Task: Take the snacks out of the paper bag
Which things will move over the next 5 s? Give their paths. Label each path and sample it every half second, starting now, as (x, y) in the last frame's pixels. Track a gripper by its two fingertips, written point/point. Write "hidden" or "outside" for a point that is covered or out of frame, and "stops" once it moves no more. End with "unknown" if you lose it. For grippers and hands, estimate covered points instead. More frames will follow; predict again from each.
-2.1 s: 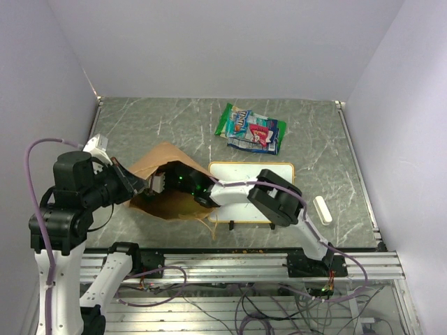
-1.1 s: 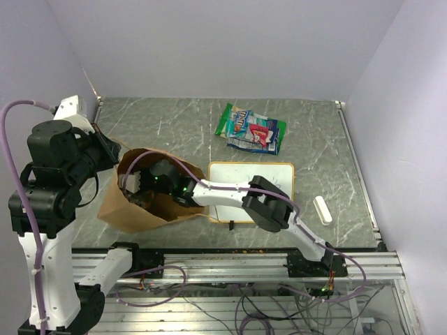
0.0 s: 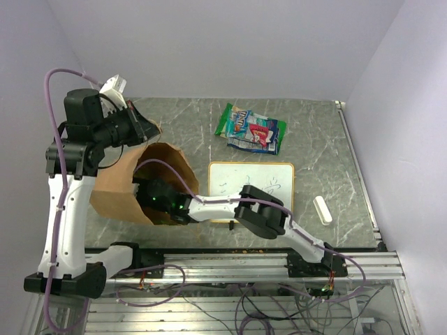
brown paper bag: (142, 185) (158, 188) (162, 190) (160, 192) (160, 191) (160, 188) (161, 187) stops
robot's left gripper: (161, 129)/(161, 129) (157, 185)/(158, 185) (162, 180)/(163, 180) (163, 176)/(163, 176) (157, 186)/(157, 186) (151, 184)/(151, 184) (150, 184)/(150, 184) (152, 185)/(152, 185) (149, 185)/(150, 185) stops
robot's right gripper: (123, 194)/(126, 182) (151, 206)/(154, 185) (154, 209)/(152, 185) (133, 203)/(132, 180) (134, 184)/(136, 176) (143, 178)/(143, 178) (145, 180)/(146, 175) (137, 191)/(143, 169) (139, 179)/(143, 168) (143, 169)/(143, 169) (153, 179)/(153, 179)

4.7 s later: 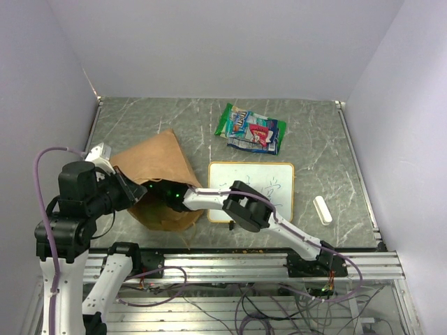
brown paper bag: (158, 181) (164, 185) (166, 186) (163, 184) (161, 182) (162, 179) (165, 180) (168, 185) (169, 188) (167, 186) (164, 184)
robot's left gripper: (145, 187)/(145, 187) (148, 183)/(149, 183) (153, 180)/(153, 180) (159, 182)/(159, 182) (155, 181)/(156, 181) (149, 183)/(149, 182) (147, 180)/(147, 180) (147, 174)/(148, 174) (148, 173)/(148, 173) (150, 176)/(151, 176) (153, 178)/(154, 178)
robot's right gripper: (145, 169)/(145, 169) (155, 184)/(155, 184) (149, 184)/(151, 178) (134, 185)/(145, 165) (140, 172)/(148, 160) (143, 164)/(143, 164) (156, 178)/(156, 178) (157, 183)/(157, 183) (161, 180)/(161, 180) (161, 200)/(162, 189) (162, 201)/(158, 187)

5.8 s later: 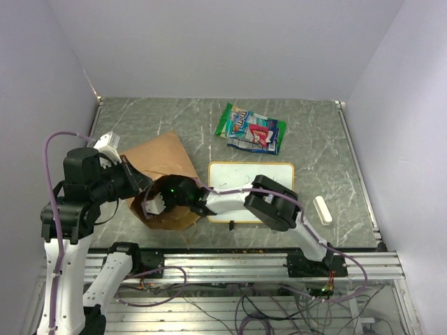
brown paper bag: (161, 181) (162, 186) (162, 188) (164, 185) (163, 186) (162, 186) (152, 186) stops
green and white snack packet: hidden hidden (159, 194) (172, 176) (198, 132) (225, 88) hidden (246, 114) stops
robot's left gripper: (151, 178)/(151, 178) (148, 175)/(148, 175) (150, 166)/(151, 166) (150, 150)/(151, 149) (149, 129)/(149, 129) (132, 153)/(133, 153) (108, 163)/(128, 150) (95, 155)/(123, 140) stops
robot's right gripper: (158, 188)/(158, 188) (164, 195)/(164, 195) (172, 194)/(172, 194) (188, 175)/(188, 175) (215, 113)/(215, 113) (232, 91)/(232, 91) (250, 103)/(250, 103) (249, 112)/(249, 112) (246, 117)/(246, 117) (244, 119)/(244, 119) (241, 124)/(244, 119)

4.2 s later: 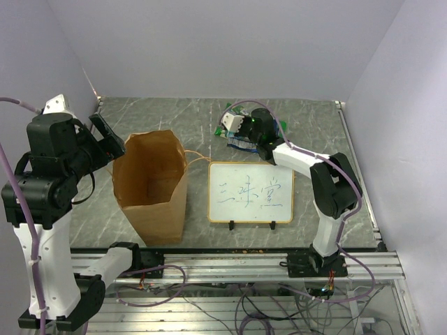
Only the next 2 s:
green and white snack packet: (244, 115) (244, 115) hidden (285, 131) (288, 141)
small red snack packet: hidden hidden hidden (256, 147) (255, 158)
robot's left gripper: (93, 154)/(122, 139) (95, 154)/(124, 139) (96, 155)/(125, 140) (97, 152)/(125, 137) (104, 139)/(131, 125)
robot's right gripper: (245, 117)/(245, 117) (243, 120)/(243, 120) (240, 125)/(244, 118) (235, 124)/(252, 106) (238, 120)/(263, 113)

